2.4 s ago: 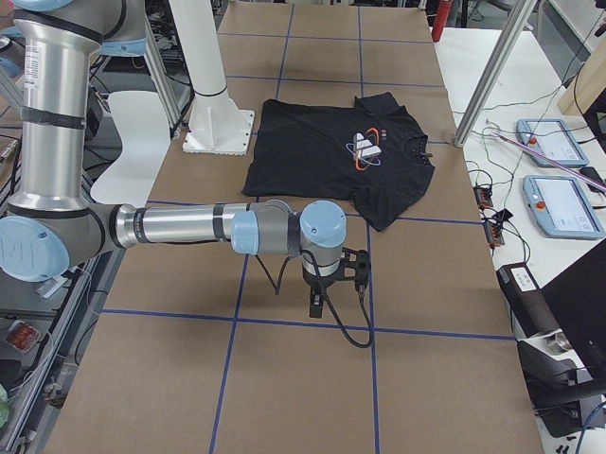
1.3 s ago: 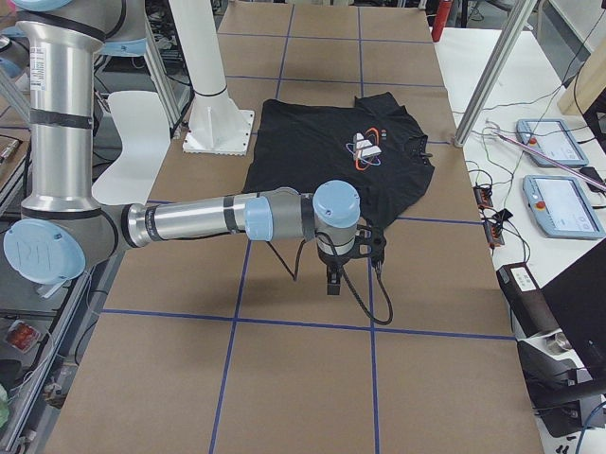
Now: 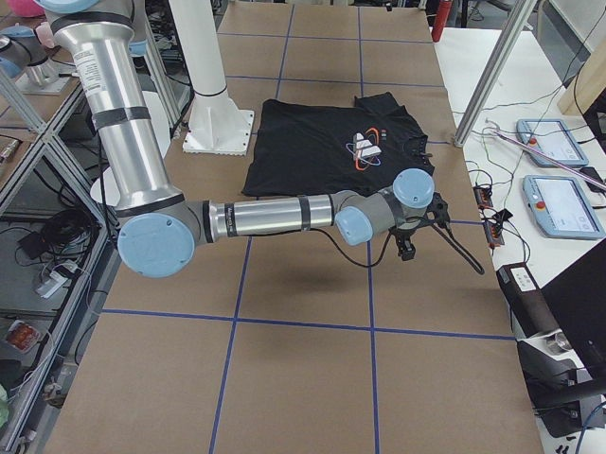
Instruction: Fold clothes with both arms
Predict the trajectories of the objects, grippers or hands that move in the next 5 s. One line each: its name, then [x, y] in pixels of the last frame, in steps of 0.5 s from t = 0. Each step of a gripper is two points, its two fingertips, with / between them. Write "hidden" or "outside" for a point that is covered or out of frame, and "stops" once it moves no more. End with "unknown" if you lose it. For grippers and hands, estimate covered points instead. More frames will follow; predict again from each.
robot's right gripper: [391, 226]/[401, 254] [399, 207]/[406, 233] [392, 209]/[400, 232] [384, 211]/[391, 232] [382, 213]/[388, 232] [381, 215]/[386, 231] [381, 217]/[385, 230] [383, 222]/[383, 223] [388, 203]/[388, 204] [391, 175]/[391, 176] [397, 151]/[397, 152]

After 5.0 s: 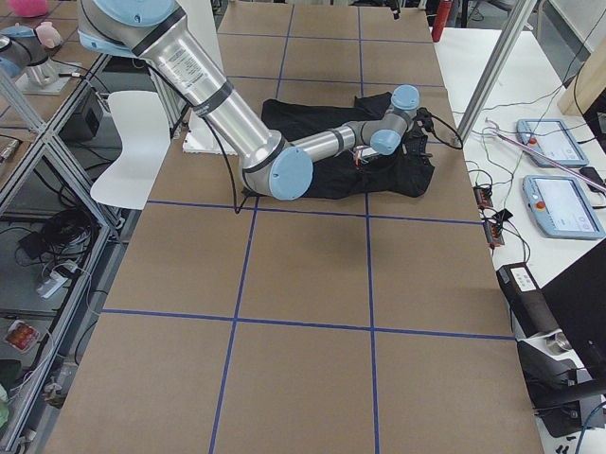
robot's left gripper: [398, 14]/[396, 19] [398, 14]/[396, 19] [398, 15]/[396, 20] [397, 35]/[396, 39] [395, 66]/[395, 72] [392, 82]/[392, 88] [391, 86]/[391, 93] [391, 88]/[391, 94] [390, 91]/[389, 96] stops
robot's right gripper: [397, 151]/[397, 152] [399, 147]/[399, 147] [399, 138]/[404, 150] [413, 134]/[418, 155] [415, 139]/[419, 161] stops

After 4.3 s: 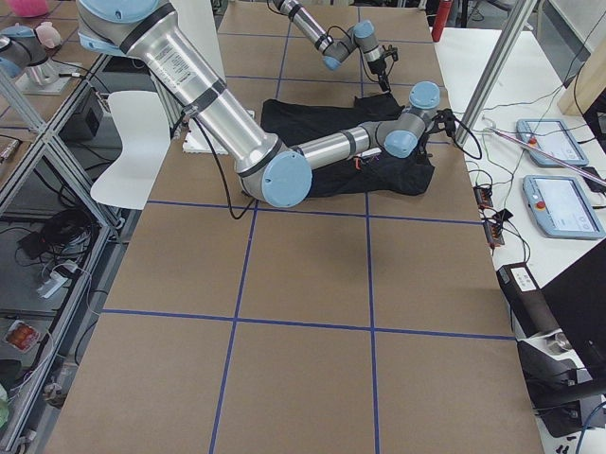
robot's left gripper: [389, 92]/[389, 97] [389, 93]/[389, 96] [390, 95]/[390, 95] [391, 93]/[391, 93] [387, 92]/[387, 92] [381, 108]/[381, 108] [388, 120]/[388, 120] [394, 122]/[394, 122] [397, 123]/[397, 123] [398, 122]/[398, 122] [394, 115]/[400, 116]

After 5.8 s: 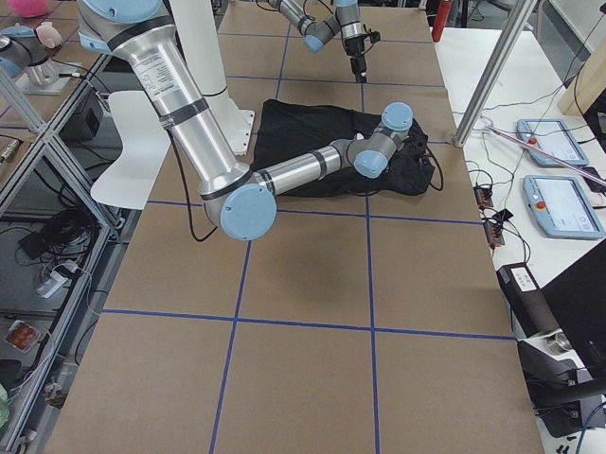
robot's left gripper: [360, 85]/[365, 85] [339, 64]/[342, 63] [337, 62]/[340, 61] [337, 62]/[340, 61] [337, 62]/[340, 61] [337, 62]/[340, 61] [337, 62]/[340, 61] [337, 62]/[340, 61] [337, 62]/[340, 61] [337, 62]/[340, 61] [323, 70]/[324, 70]
robot's right gripper: [386, 154]/[385, 177] [354, 158]/[348, 181] [303, 163]/[297, 186] [272, 169]/[266, 190] [256, 172]/[251, 192] [251, 176]/[246, 196] [250, 181]/[246, 196] [251, 185]/[247, 197] [251, 189]/[248, 198] [250, 191]/[250, 192] [254, 180]/[254, 180]

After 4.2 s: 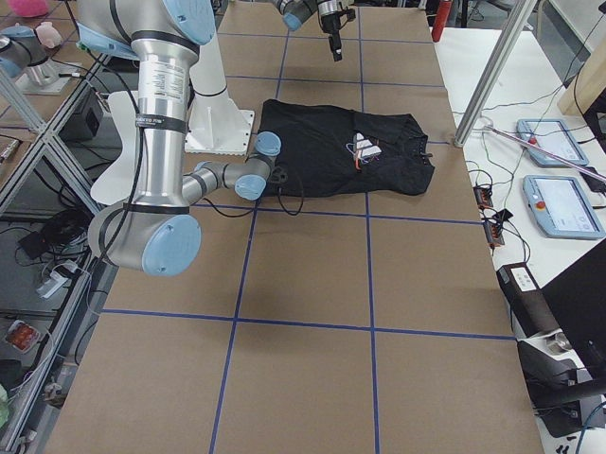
robot's left gripper: [337, 62]/[340, 61] [336, 63]/[339, 62] [314, 75]/[315, 75] [292, 89]/[292, 90] [279, 97]/[278, 100] [272, 103]/[271, 106] [271, 106]/[270, 109] [270, 108]/[270, 109] [266, 104]/[266, 104] [271, 90]/[271, 90] [273, 81]/[273, 81]
robot's right gripper: [249, 191]/[248, 195] [251, 189]/[251, 189] [255, 175]/[255, 175] [258, 165]/[258, 166] [260, 163]/[260, 164] [261, 161]/[261, 161] [262, 160]/[262, 160] [263, 159]/[263, 160] [263, 158]/[263, 159] [254, 164]/[254, 164] [242, 166]/[241, 167]

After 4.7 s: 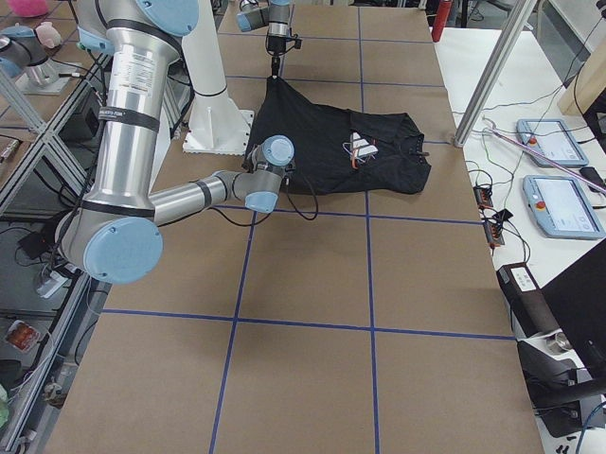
black printed T-shirt: [332, 148] [332, 147] [331, 146] [330, 146] [340, 145] [348, 145] [351, 146] [353, 146] [356, 146] stops
robot's left gripper: [275, 85]/[275, 86] [268, 78]/[268, 78] [261, 71]/[261, 71] [281, 66]/[281, 66] [303, 63]/[303, 63] [325, 57]/[325, 57] [341, 71]/[341, 71] [355, 80]/[355, 80] [372, 87]/[373, 87] [385, 96]/[386, 96] [390, 101]/[390, 101]
robot's right gripper: [248, 167]/[248, 168] [236, 165]/[236, 166] [237, 166]/[236, 167] [276, 162]/[275, 163] [313, 154]/[313, 155] [347, 142]/[347, 142] [367, 148]/[367, 149] [373, 157]/[373, 158] [381, 161]/[380, 162] [386, 167]/[386, 167] [389, 173]/[388, 173]

